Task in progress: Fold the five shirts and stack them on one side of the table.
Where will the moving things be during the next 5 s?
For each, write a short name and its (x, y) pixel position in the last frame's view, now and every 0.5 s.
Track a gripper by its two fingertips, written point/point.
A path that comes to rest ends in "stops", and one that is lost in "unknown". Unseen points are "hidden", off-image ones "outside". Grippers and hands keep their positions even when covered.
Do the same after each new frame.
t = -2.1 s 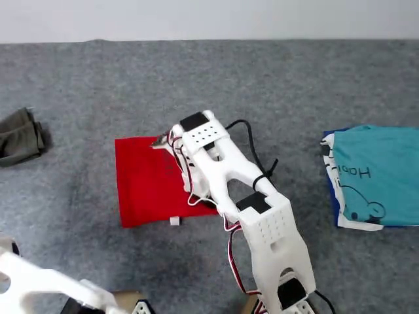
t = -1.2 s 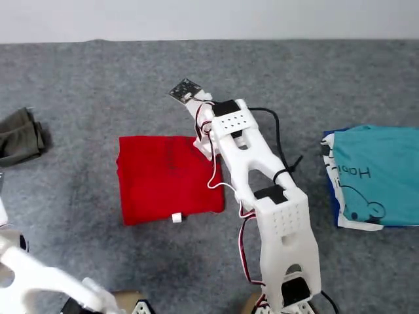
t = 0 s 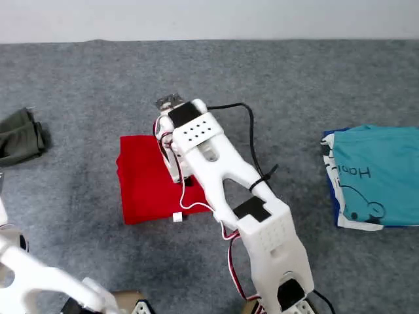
red folded shirt: (172, 177) (172, 177) (189, 175) (224, 166) (233, 156) (234, 154) (234, 154) (234, 154) (234, 154) (283, 154) (337, 153)
right gripper: (188, 186)/(211, 175) (191, 191)/(208, 183) (214, 186)/(224, 180) (260, 161)/(265, 155) (268, 139)/(274, 131) (253, 130)/(271, 123) (235, 137)/(260, 142) (241, 141)/(258, 144) (247, 146)/(255, 147) (290, 144)/(298, 143) (341, 145)/(348, 142)

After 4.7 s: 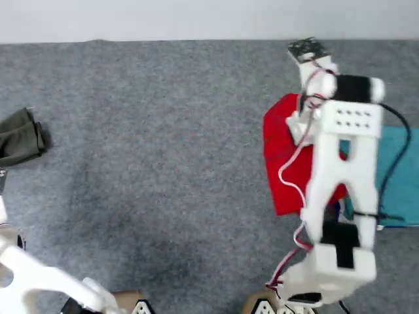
red folded shirt: (308, 153) (363, 152) (378, 164) (384, 168) stops
olive green T-shirt: (14, 140) (14, 140) (14, 140) (14, 140) (14, 140) (14, 140) (14, 140) (14, 140) (14, 140) (21, 148) (27, 156)
right gripper: (312, 143)/(319, 141) (367, 147)/(374, 144) (389, 155)/(396, 152) (403, 161)/(412, 157) (389, 172)/(404, 166) (351, 202)/(366, 200) (320, 224)/(334, 224) stops

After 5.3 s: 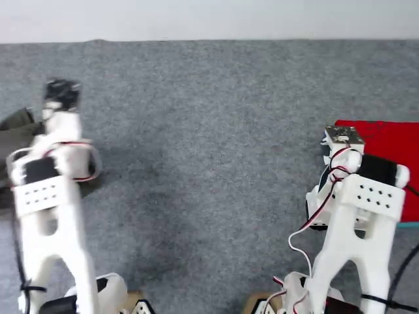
olive green T-shirt: (31, 160) (126, 157) (161, 158) (165, 159) (165, 160) (165, 158) (167, 154) (166, 156) stops
left gripper: (80, 171)/(73, 171) (176, 171)/(170, 169) (191, 125)/(154, 129) (87, 165)/(61, 172) (21, 223)/(13, 228) (18, 233)/(12, 237) stops
right gripper: (319, 226)/(333, 226) (319, 226)/(333, 226) (312, 217)/(325, 215) (250, 205)/(264, 196) (175, 196)/(189, 179) (151, 170)/(163, 157) (160, 147)/(170, 137) (130, 184)/(141, 171) (118, 198)/(127, 184) (129, 196)/(135, 187) (136, 192)/(141, 186)

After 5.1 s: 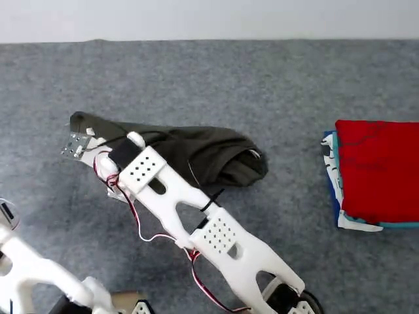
olive green T-shirt: (167, 158) (171, 165) (172, 166) (172, 166) (172, 166) (172, 166) (172, 166) (172, 166) (173, 166) (173, 164) (177, 175)
left gripper: (20, 233)/(13, 237) (20, 233)/(13, 237) (20, 233)/(13, 237) (20, 233)/(13, 237) (20, 233)/(13, 237) (20, 233)/(13, 237) (20, 233)/(13, 237) (20, 233)/(13, 237) (20, 233)/(13, 237) (20, 226)/(12, 230) (48, 206)/(36, 208)
right gripper: (137, 192)/(142, 185) (175, 230)/(181, 223) (182, 239)/(191, 229) (184, 245)/(194, 231) (188, 253)/(199, 237) (192, 261)/(203, 242) (197, 256)/(213, 233) (195, 245)/(206, 229) (195, 235)/(201, 227) (225, 205)/(230, 200) (268, 224)/(273, 218)

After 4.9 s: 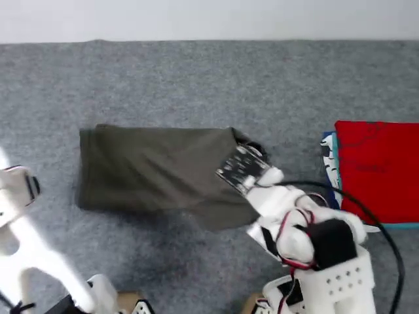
olive green T-shirt: (177, 174) (178, 177) (178, 177) (179, 173) (180, 170) (181, 168) (185, 167) (186, 166) (191, 162) (196, 158) (204, 147)
left gripper: (35, 204)/(25, 208) (101, 213)/(81, 207) (106, 194)/(91, 190) (117, 157)/(109, 154) (129, 140)/(111, 130) (122, 180)/(101, 161) (119, 202)/(100, 177) (120, 204)/(103, 182) (114, 178)/(103, 165) (109, 152)/(103, 148) (93, 116)/(87, 113)
right gripper: (266, 224)/(271, 218) (275, 225)/(280, 219) (270, 220)/(275, 214) (266, 210)/(272, 204) (267, 209)/(273, 203) (274, 207)/(279, 201) (285, 204)/(290, 198) (286, 202)/(291, 196) (290, 190)/(295, 184) (294, 179)/(299, 173) (304, 106)/(311, 101)

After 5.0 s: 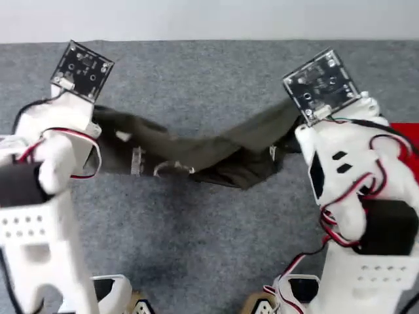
olive green T-shirt: (204, 147) (211, 118) (203, 150) (193, 188) (186, 201) (182, 177) (179, 153) (177, 135) (178, 162) (178, 175) (178, 179)
left gripper: (93, 116)/(87, 113) (35, 63)/(28, 58) (38, 97)/(31, 92) (48, 135)/(40, 130) (54, 144)/(46, 140) (56, 112)/(48, 107) (57, 79)/(50, 75) (60, 55)/(52, 50) (86, 116)/(81, 113) (94, 141)/(88, 137) (86, 164)/(79, 148)
right gripper: (304, 106)/(311, 101) (369, 21)/(376, 14) (362, 52)/(369, 46) (343, 92)/(350, 86) (324, 102)/(331, 96) (305, 69)/(312, 63) (286, 36)/(293, 30) (274, 10)/(281, 5) (260, 80)/(264, 74) (259, 121)/(263, 114) (256, 135)/(263, 119)

